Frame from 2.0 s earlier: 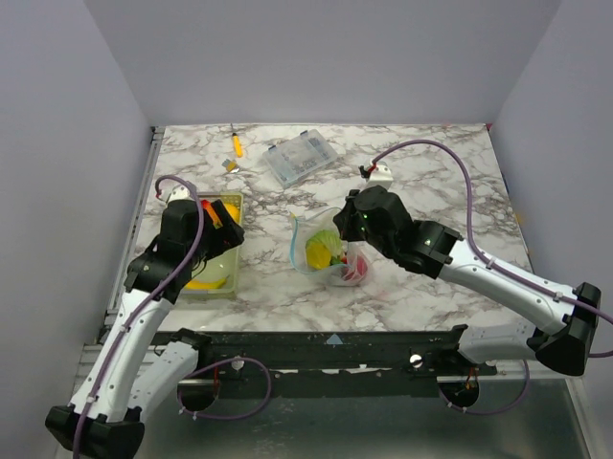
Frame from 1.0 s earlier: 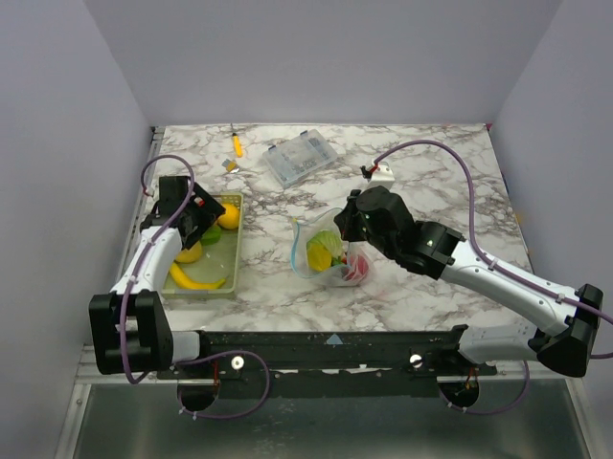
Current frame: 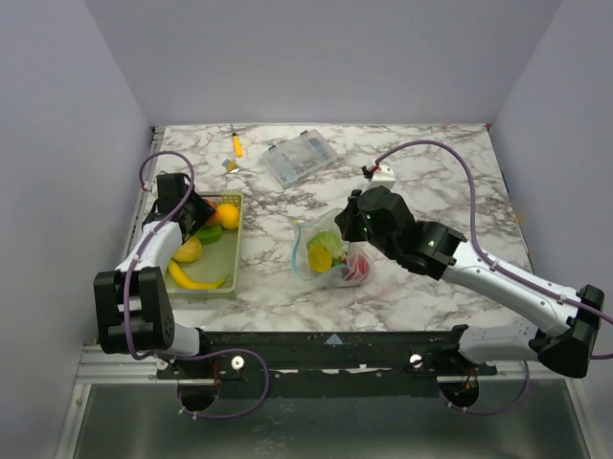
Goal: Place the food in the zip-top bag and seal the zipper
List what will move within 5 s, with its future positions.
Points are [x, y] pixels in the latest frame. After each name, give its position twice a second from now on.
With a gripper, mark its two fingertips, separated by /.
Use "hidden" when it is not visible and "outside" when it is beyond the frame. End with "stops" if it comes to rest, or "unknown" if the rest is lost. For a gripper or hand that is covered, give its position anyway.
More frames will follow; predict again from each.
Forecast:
red-orange mango: [210, 214] [219, 212] [277, 220] [314, 246] [329, 251] [344, 255] [354, 265] stops
pinkish-red food piece: [356, 268] [358, 267] [360, 265] [361, 263] [367, 261] stops
robot's left gripper: [203, 220]/[212, 210] [204, 215]/[213, 206] [274, 235]/[285, 231] [318, 265]/[331, 265] [315, 255]/[329, 254] [323, 252]/[346, 250] [298, 242]/[318, 241] [233, 221]/[260, 215] [214, 223]/[234, 203] stops

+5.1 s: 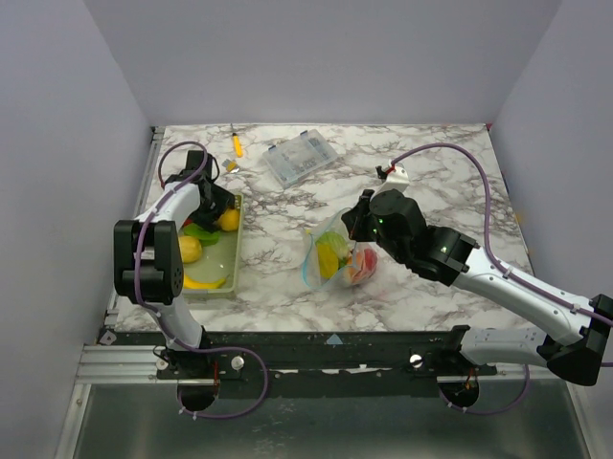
orange-yellow lemon: [228, 219] [227, 221] [238, 221] [289, 221] [324, 246] [330, 256] [330, 262] stops
robot's left gripper: [219, 226]/[230, 209] [216, 231]/[226, 216] [222, 225]/[232, 210] [290, 229]/[299, 238] [316, 251]/[330, 260] [315, 241]/[337, 253] [269, 221]/[293, 230] [199, 233]/[231, 215] [202, 247]/[223, 223] [205, 254]/[222, 231] [201, 254]/[215, 233]

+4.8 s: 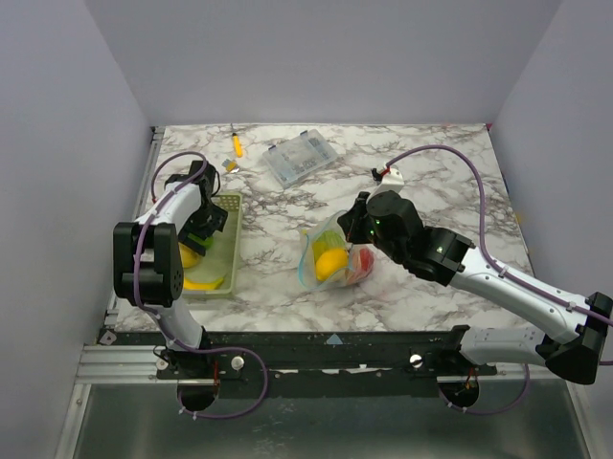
green star fruit: [196, 238] [190, 239] [187, 239] [187, 237] [186, 237] [185, 241] [186, 244] [224, 226] [283, 239] [320, 258] [327, 254]
pale yellow pear: [186, 254] [180, 254] [177, 254] [177, 254] [179, 259] [185, 267] [187, 268] [188, 268] hidden hidden hidden
robot's left gripper: [202, 254]/[218, 232] [198, 252]/[208, 237] [201, 247]/[204, 242] [181, 243]/[195, 223] [174, 236]/[187, 217] [179, 256]/[191, 236] [182, 253]/[191, 238] [214, 230]/[228, 216] [283, 240]/[294, 241] [320, 270]/[329, 276] [322, 259]/[336, 260]

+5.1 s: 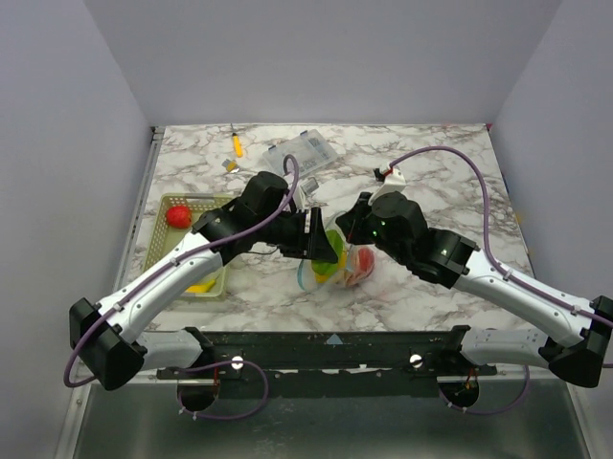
orange-yellow lemon: [330, 265] [322, 267] [327, 272] [329, 273] [329, 273] [329, 273] [329, 273] [327, 276] stops
yellow banana: [186, 284] [186, 284] [186, 284] [186, 284] [185, 287] [183, 291] [181, 293] [177, 294] [181, 285] [188, 273] [187, 274]
round red fruit: [178, 216] [178, 216] [178, 216] [178, 216] [180, 218] [184, 222] [186, 222] [189, 225] [202, 220] [216, 215] [216, 215]
robot's left gripper: [322, 257]/[337, 258] [314, 250]/[340, 247] [271, 240]/[297, 240] [201, 268]/[232, 248] [188, 291]/[203, 268] [187, 297]/[199, 273] [180, 293]/[195, 265] [183, 305]/[195, 280] [200, 291]/[206, 281] [203, 269]/[221, 249] [174, 276]/[193, 254]

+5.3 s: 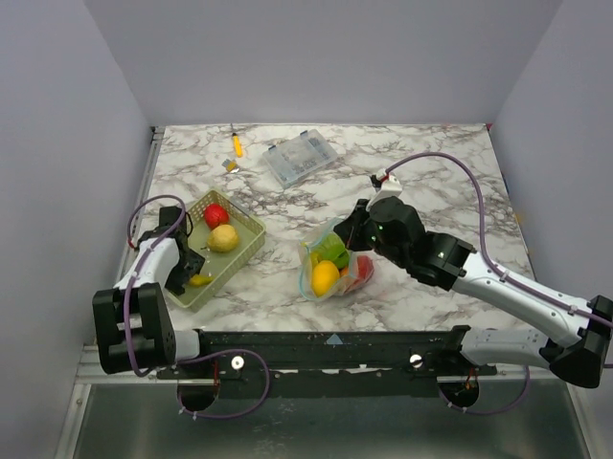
clear zip-top bag: [334, 262] [333, 262] [331, 260] [328, 254] [324, 248] [316, 250] [306, 253] [301, 255] [309, 256] stops
red-orange mango: [346, 277] [346, 277] [345, 277] [342, 265] [337, 256] [330, 263] [320, 272] [315, 277] [323, 275] stops
orange-yellow lemon: [325, 277] [324, 277] [321, 276] [320, 268] [317, 261] [306, 259] [294, 258] [289, 262] [297, 267] [303, 273] [302, 272]
green star fruit: [333, 252] [332, 252] [329, 251] [328, 242] [326, 235] [319, 238] [311, 242] stops
yellow banana: [186, 274] [176, 246] [215, 226] [271, 241] [286, 255] [278, 255] [276, 251] [284, 248] [287, 261] [292, 269] [291, 266]
pinkish-red food piece: [362, 268] [362, 268] [360, 268] [356, 257] [353, 245] hidden hidden hidden hidden hidden hidden
robot's left gripper: [182, 290]/[194, 274] [173, 269]/[179, 260] [216, 243]/[224, 237] [274, 265]/[282, 264] [267, 269]/[278, 270] [253, 263]/[264, 265] [248, 268]/[260, 271] [261, 256]/[272, 257] [271, 264]/[290, 261] [275, 281]/[291, 279] [284, 269]/[294, 272]
robot's right gripper: [336, 227]/[336, 227] [335, 228]/[335, 228] [329, 227]/[329, 227] [331, 214]/[331, 214] [323, 205]/[323, 205] [318, 213]/[318, 213] [319, 207]/[319, 207] [311, 218]/[311, 218] stops

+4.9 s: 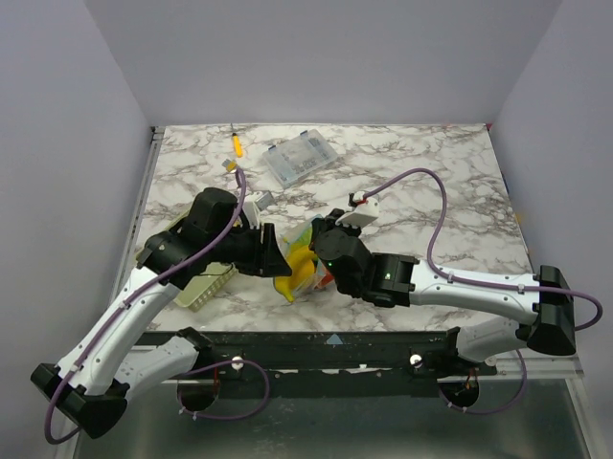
clear zip-top bag: [311, 258] [310, 257] [308, 256] [303, 256] [299, 256] [299, 255] [300, 255] [301, 255] [304, 256] [310, 260] [312, 263]
orange-yellow lemon: [303, 273] [301, 268] [300, 264] [294, 263] [287, 265] stops
green star fruit: [306, 243] [308, 244] [310, 245] [308, 247] [305, 247] [303, 244] [304, 243] [306, 244] [309, 249] [316, 259] [318, 264]
yellow banana: [290, 268] [292, 261] [294, 254] [293, 250] [290, 248] [289, 251] stops
robot's left gripper: [282, 269]/[292, 271] [286, 268]/[297, 273] [275, 271]/[292, 278] [275, 269]/[286, 272] [260, 264]/[273, 268] [265, 262]/[284, 261] [276, 265]/[289, 266] [282, 261]/[290, 264] [275, 257]/[288, 263] [278, 257]/[287, 261] [286, 255]/[292, 263]
robot's right gripper: [314, 218]/[314, 218] [314, 218]/[314, 218] [313, 219]/[313, 219] [313, 219]/[313, 219] [306, 218]/[306, 218] [302, 220]/[302, 220] [304, 221]/[304, 221] stops

